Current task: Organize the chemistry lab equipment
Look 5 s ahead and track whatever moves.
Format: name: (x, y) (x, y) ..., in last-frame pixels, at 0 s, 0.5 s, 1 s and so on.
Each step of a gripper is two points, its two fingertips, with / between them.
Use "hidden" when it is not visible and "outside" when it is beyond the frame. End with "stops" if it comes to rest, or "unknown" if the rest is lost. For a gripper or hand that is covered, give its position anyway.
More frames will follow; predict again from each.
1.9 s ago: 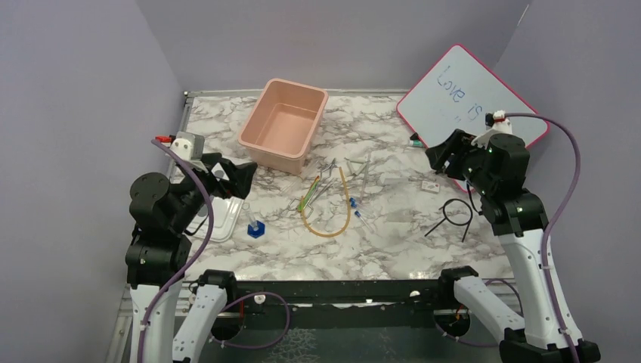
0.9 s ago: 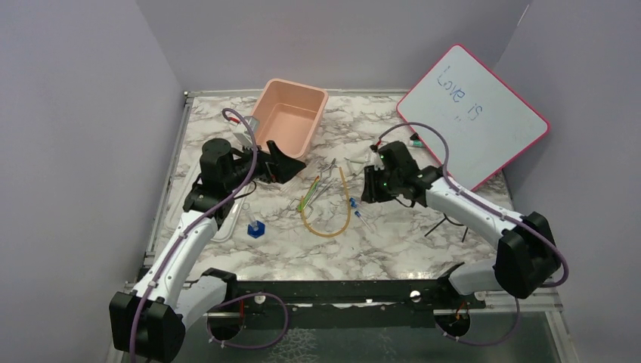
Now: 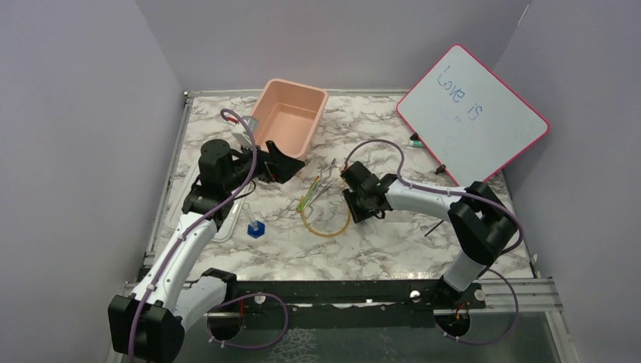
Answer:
blue-capped test tube: (365, 222) (358, 195) (348, 174) (338, 161) (337, 157) (337, 155) (339, 155) (348, 151) hidden hidden hidden
robot's left gripper: (285, 158)/(304, 162) (282, 165)/(301, 169) (315, 172)/(331, 174) (342, 174)/(345, 175) (340, 169)/(341, 170) (338, 168)/(339, 169) (338, 171)/(339, 172) (310, 149)/(331, 161) (292, 155)/(316, 166) (301, 163)/(321, 177) (303, 163)/(323, 178)
robot's right gripper: (355, 219)/(362, 216) (356, 207)/(360, 206) (343, 159)/(347, 159) (338, 151)/(341, 152) (331, 137)/(348, 136) (338, 151)/(348, 150) (340, 155)/(344, 154) (360, 143)/(363, 142) (393, 162)/(396, 162) (392, 174)/(395, 174) (390, 174)/(393, 174)

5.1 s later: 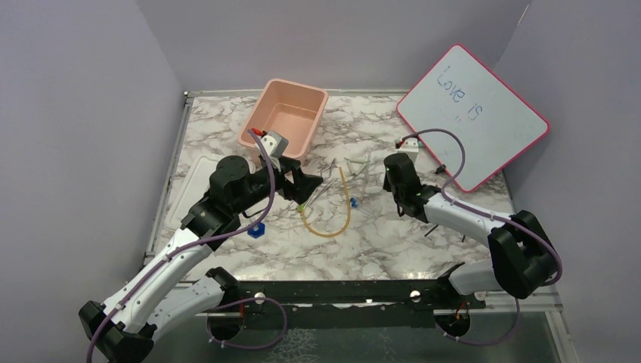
blue-capped test tube: (363, 211) (363, 211) (363, 211) (363, 211) (363, 211) (363, 211) (363, 211) hidden (349, 178) (341, 156) (339, 154)
robot's left gripper: (303, 163)/(323, 178) (303, 164)/(323, 178) (302, 165)/(322, 179) (300, 164)/(320, 178) (299, 164)/(320, 177) (301, 165)/(322, 177) (301, 165)/(322, 177) (301, 165)/(322, 177) (314, 161)/(333, 171) (336, 162)/(346, 167) (342, 166)/(343, 167)
robot's right gripper: (390, 174)/(393, 174) (388, 173)/(390, 174) (381, 173)/(398, 175) (372, 164)/(390, 163) (359, 198)/(365, 197) (359, 206)/(363, 205) (357, 212)/(363, 209) (355, 209)/(358, 208) (345, 171)/(348, 170) (339, 149)/(341, 149) (334, 152)/(340, 151)

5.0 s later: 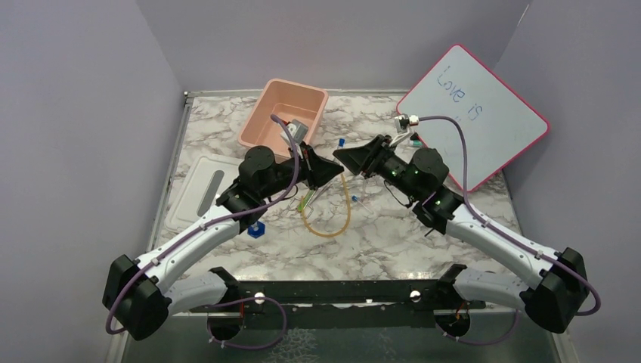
blue-capped test tube: (339, 154) (337, 157) (338, 161) (349, 157) hidden hidden hidden hidden hidden hidden (388, 180)
robot's left gripper: (342, 166)/(343, 167) (338, 165)/(339, 167) (337, 168)/(339, 171) (326, 153)/(340, 176) (295, 149)/(319, 166) (297, 158)/(321, 172) stops
robot's right gripper: (334, 152)/(340, 151) (336, 139)/(348, 138) (336, 160)/(341, 159) (342, 157)/(344, 156) (381, 167)/(385, 167) (394, 176)/(397, 177) (387, 176)/(391, 176) (387, 178)/(391, 178) (384, 179)/(389, 179) (380, 180)/(393, 181) (375, 165)/(389, 165)

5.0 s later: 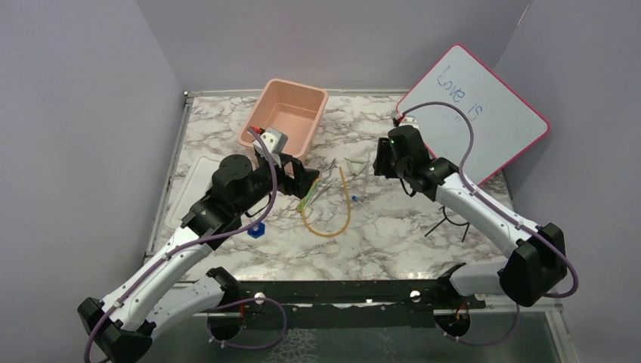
blue-capped test tube: (364, 206) (364, 206) (364, 206) (364, 206) (355, 189) (341, 162) (334, 154) (332, 158) (333, 163) (337, 168) (357, 157)
robot's left gripper: (295, 157)/(319, 170) (294, 158)/(319, 170) (297, 160)/(321, 172) (297, 160)/(321, 172) (302, 162)/(325, 174) (325, 165)/(338, 173) (335, 168)/(340, 169) (333, 173)/(334, 173) (332, 173)/(332, 174) (329, 178)/(331, 181) (313, 158)/(331, 178)
robot's right gripper: (375, 165)/(389, 166) (358, 194)/(369, 191) (357, 206)/(366, 203) (356, 207)/(359, 206) (350, 188)/(352, 187) (338, 157)/(340, 157) (332, 157)/(333, 157) (329, 154)/(334, 153) (333, 161)/(339, 158) (335, 168)/(337, 167) (360, 154)/(363, 153)

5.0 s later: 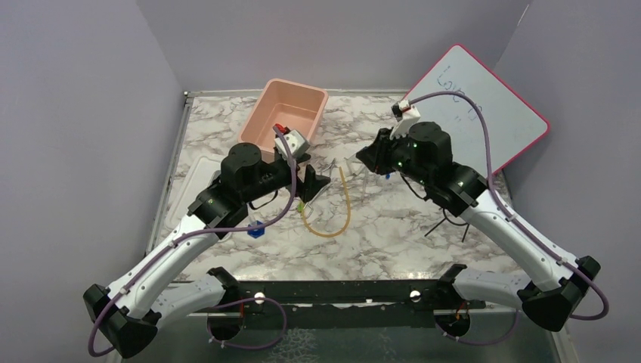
blue-capped test tube: (358, 157) hidden hidden hidden hidden hidden hidden hidden hidden (388, 185) (388, 185)
robot's left gripper: (313, 158)/(331, 178) (311, 164)/(330, 181) (313, 164)/(331, 181) (314, 166)/(332, 182) (314, 166)/(332, 183) (314, 167)/(332, 183) (313, 167)/(332, 182) (297, 162)/(320, 172) (297, 164)/(319, 172) (302, 166)/(323, 175) (304, 167)/(324, 176)
robot's right gripper: (359, 154)/(362, 153) (390, 183)/(393, 183) (387, 182)/(390, 182) (388, 181)/(391, 181) (386, 186)/(389, 186) (380, 182)/(394, 183) (371, 169)/(383, 169) (347, 203)/(358, 203) (378, 173)/(395, 176) (439, 170)/(456, 180) (443, 196)/(457, 208)

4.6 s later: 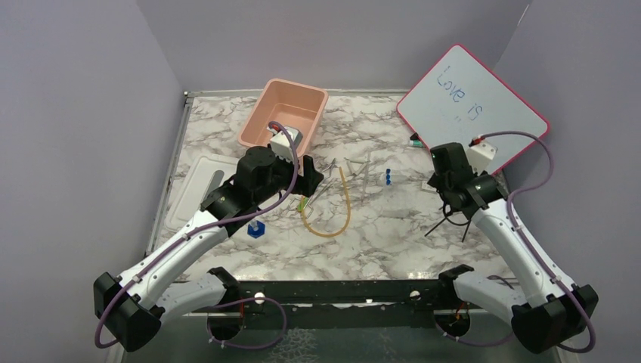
black wire tripod stand: (454, 217) (454, 217) (457, 212) (444, 180) (416, 127) (331, 111) (288, 117) hidden hidden (282, 134) (282, 134)
robot's left gripper: (302, 167)/(323, 176) (305, 167)/(325, 176) (308, 169)/(328, 178) (308, 163)/(328, 171) (281, 135)/(307, 138) (217, 122)/(246, 116) (208, 123)/(238, 117) (221, 131)/(250, 126) (232, 130)/(261, 126) (245, 129)/(273, 125) (277, 124)/(289, 121)
robot's right gripper: (442, 179)/(458, 190) (445, 197)/(456, 208) (454, 198)/(457, 202) (459, 176)/(460, 177) (417, 114)/(418, 114) (301, 99)/(302, 99) (271, 112)/(273, 112) (272, 143)/(274, 142) (269, 140)/(277, 135) (288, 119)/(297, 117) (334, 140)/(339, 140)

